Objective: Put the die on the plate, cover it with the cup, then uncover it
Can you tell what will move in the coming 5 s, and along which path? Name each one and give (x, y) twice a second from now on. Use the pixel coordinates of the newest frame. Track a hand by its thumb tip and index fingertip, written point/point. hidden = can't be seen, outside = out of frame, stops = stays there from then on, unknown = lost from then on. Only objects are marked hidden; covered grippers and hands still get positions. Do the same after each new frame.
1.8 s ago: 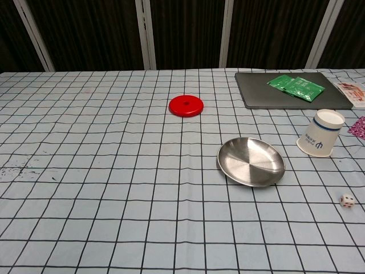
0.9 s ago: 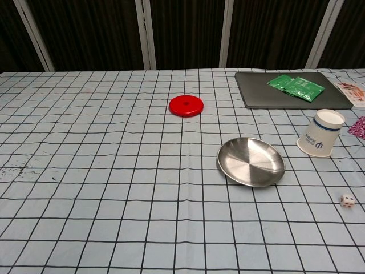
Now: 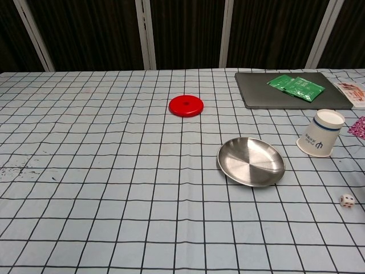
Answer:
small white die: (347, 201) (347, 201) (347, 201) (347, 200) (347, 199) (347, 200) (348, 194) (335, 136) (307, 107) (265, 131) (250, 156)
robot hand with orange thumb: outside (363, 204)/(356, 176) (356, 208)/(349, 183) (351, 207)/(346, 187) (350, 204)/(346, 190) (349, 205)/(346, 192) (348, 199)/(346, 188) (335, 141)/(333, 128) (306, 112)/(304, 100) (265, 135)/(263, 124) (250, 160)/(247, 150)

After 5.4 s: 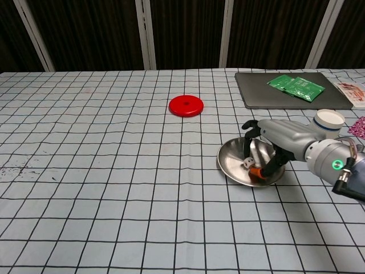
white paper cup: (321, 134) (321, 134) (321, 134) (321, 134) (321, 134) (322, 135) (323, 137) (324, 138) (325, 138) (327, 138) (328, 139)
robot hand with orange thumb: (250, 170)/(246, 157) (261, 165)/(243, 119) (298, 126)/(284, 77) (314, 137)/(300, 97) (323, 139)/(318, 109) (324, 130)/(320, 112) (326, 132)/(322, 114) (327, 134)/(322, 115) (329, 139)/(323, 115) (334, 140)/(325, 116) (335, 139)/(325, 117)

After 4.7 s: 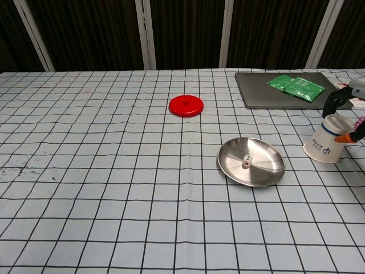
white paper cup: (328, 139) (328, 138) (325, 137) (302, 134) (264, 132) (257, 145) (258, 144) (259, 142) (266, 149) (260, 154) (250, 150)
round metal plate: (251, 162) (251, 162) (251, 162) (251, 162) (251, 162) (251, 162) (253, 161) (253, 160) (257, 161) (260, 161) (256, 162)
robot hand with orange thumb: (336, 139)/(325, 118) (335, 138)/(326, 117) (331, 137)/(323, 116) (309, 134)/(299, 112) (269, 131)/(261, 109) (262, 145)/(253, 122) (260, 145)/(252, 122) (260, 144)/(252, 121) (268, 151)/(258, 128) (263, 156)/(253, 132) (251, 151)/(243, 129)

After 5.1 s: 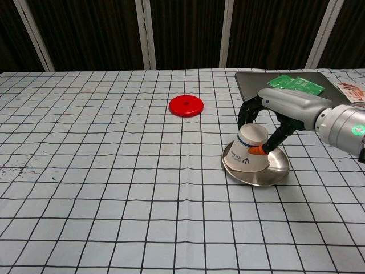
white paper cup: (249, 149) (251, 142) (264, 138) (282, 140) (281, 152) (264, 150) (262, 150) (262, 142) (270, 142) (271, 121) (313, 100)
round metal plate: (255, 162) (256, 156) (265, 153) (277, 154) (281, 157) (273, 160) (270, 160) (267, 162) stops
robot hand with orange thumb: (249, 150)/(241, 128) (253, 143)/(246, 121) (266, 139)/(260, 118) (284, 143)/(277, 122) (279, 161)/(270, 139) (257, 159)/(249, 135) (254, 157)/(248, 134) (255, 148)/(249, 127) (263, 147)/(258, 126) (265, 127)/(261, 106) (305, 104)/(303, 86)

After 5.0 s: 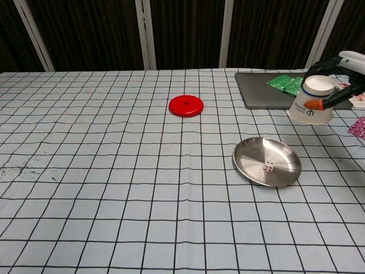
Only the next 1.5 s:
white paper cup: (313, 100) (334, 111) (327, 119) (324, 120)
robot hand with orange thumb: (305, 104)/(303, 86) (326, 113)/(325, 95) (326, 121)/(321, 102) (332, 116)/(326, 82)

